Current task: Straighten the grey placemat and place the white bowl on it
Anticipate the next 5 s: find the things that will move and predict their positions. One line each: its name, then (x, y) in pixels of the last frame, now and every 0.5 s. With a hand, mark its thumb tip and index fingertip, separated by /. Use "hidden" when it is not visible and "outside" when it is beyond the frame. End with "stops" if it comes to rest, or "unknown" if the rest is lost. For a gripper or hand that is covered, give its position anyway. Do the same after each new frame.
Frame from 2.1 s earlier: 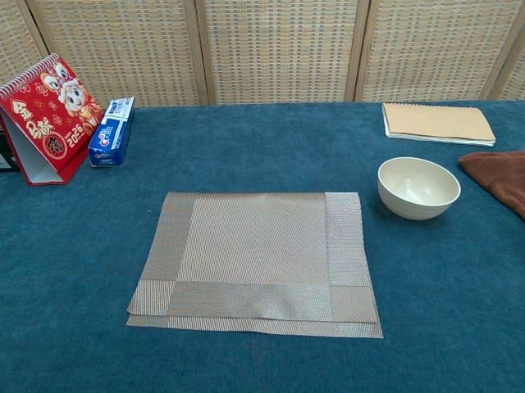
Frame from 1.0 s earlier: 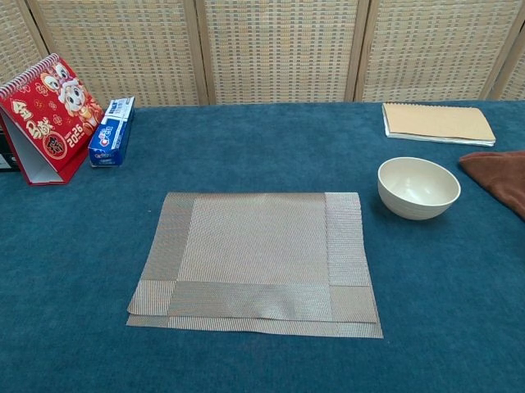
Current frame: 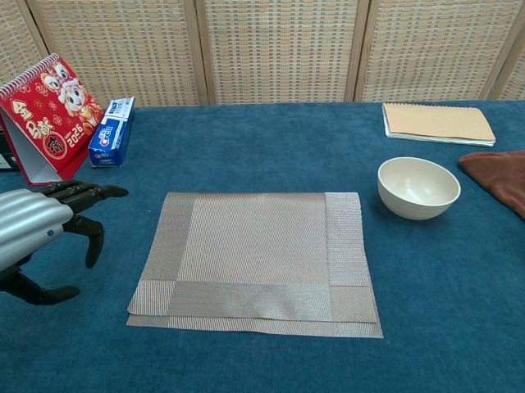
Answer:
grey woven placemat: (258, 264) (258, 264) (258, 264) (259, 264) (260, 264) (259, 264) (257, 261) (254, 249) (257, 229) (264, 215) (262, 239)
left robot hand: (77, 291)/(89, 266) (118, 303)/(132, 285) (116, 314)/(132, 294) (133, 309)/(144, 293) (137, 303)/(143, 299) (135, 292)/(141, 292) (138, 212)/(144, 210) (165, 113)/(169, 111) (181, 88)/(185, 83) (180, 111)/(206, 44) (153, 115)/(172, 38)

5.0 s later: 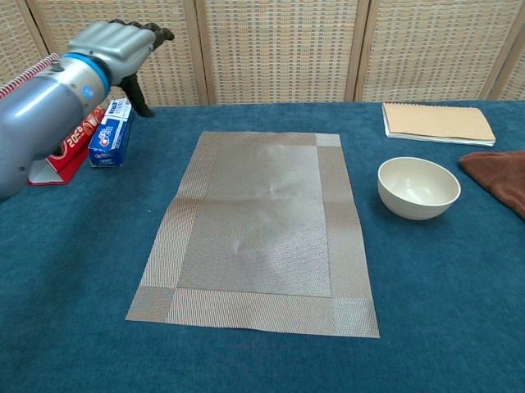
grey woven placemat: (262, 239) (262, 239) (262, 239) (262, 239) (262, 239) (262, 239) (261, 236) (258, 229) (258, 227) (262, 226) (274, 224)
right robot hand: outside outside outside (483, 323)/(428, 218) (400, 345)/(352, 251) (360, 349)/(320, 260) (344, 335)/(311, 254) (331, 306)/(306, 241) (331, 291)/(323, 257) (340, 285)/(336, 260) (376, 262)/(374, 246)

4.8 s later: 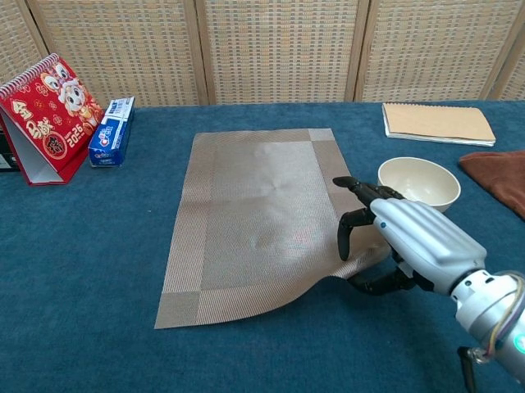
grey woven placemat: (266, 225) (288, 223) (315, 231) (348, 239) (395, 249) (405, 249) (414, 249) stops
white bowl: (418, 188) (425, 184) (435, 178) (447, 171) (464, 165) (469, 163) (470, 161) (470, 162) (472, 162) stops
left robot hand: outside outside outside outside outside outside outside outside outside (18, 169)/(52, 73) (142, 183)/(179, 123)
right robot hand: (348, 278)/(344, 259) (412, 244)/(413, 232) (452, 233)/(454, 218) (485, 224)/(485, 208) outside outside outside outside outside outside outside

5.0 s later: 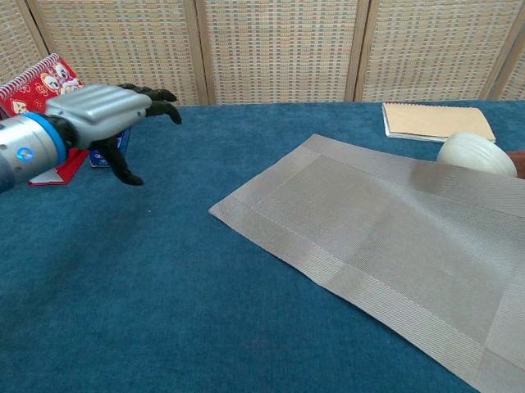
grey woven placemat: (418, 251) (418, 251) (418, 251) (418, 251) (418, 251) (412, 253) (386, 260) (343, 267) (331, 286) (324, 302) (317, 307)
white bowl: (476, 162) (476, 162) (476, 162) (476, 162) (475, 162) (473, 163) (464, 165) (456, 171) stops
left robot hand: (142, 183)/(179, 123) (188, 210)/(225, 156) (203, 219)/(238, 167) (225, 214)/(254, 173) (231, 204)/(243, 189) (227, 201)/(232, 196) (201, 216)/(207, 212) (158, 246)/(164, 243) (146, 291)/(151, 290) (136, 331)/(157, 315) (107, 342)/(187, 258)

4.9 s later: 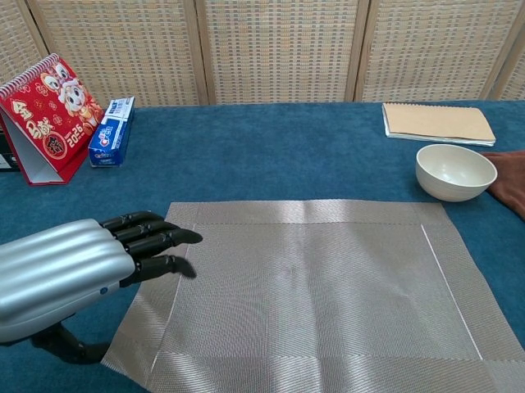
white bowl: (455, 173) (455, 173) (455, 173) (455, 173) (455, 173) (455, 173) (454, 171) (457, 169) (441, 171) (378, 208) (343, 243)
left robot hand: (112, 350)/(194, 276) (84, 311)/(162, 185) (30, 235)/(78, 105) (9, 205)/(44, 76) (11, 207)/(47, 82) (14, 209)/(50, 87) (18, 211)/(54, 93) (20, 214)/(58, 98) (21, 217)/(60, 103) (12, 226)/(55, 110) (12, 232)/(56, 118)
right robot hand: outside outside outside (499, 201)/(483, 148) (491, 206)/(476, 158) (475, 212)/(462, 172) (460, 204)/(457, 179) (455, 200)/(462, 184) (438, 207)/(446, 191) (380, 252)/(388, 236) (357, 292)/(350, 261)

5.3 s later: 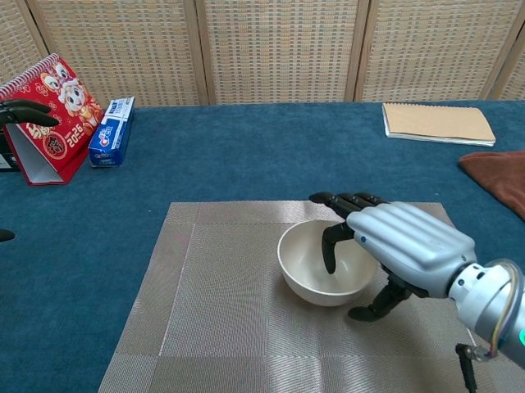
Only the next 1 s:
left robot hand: (14, 235)/(58, 123) (14, 233)/(56, 123) (3, 222)/(34, 108)
right robot hand: (349, 314)/(331, 272) (392, 254)/(360, 187) (500, 194)/(479, 120)

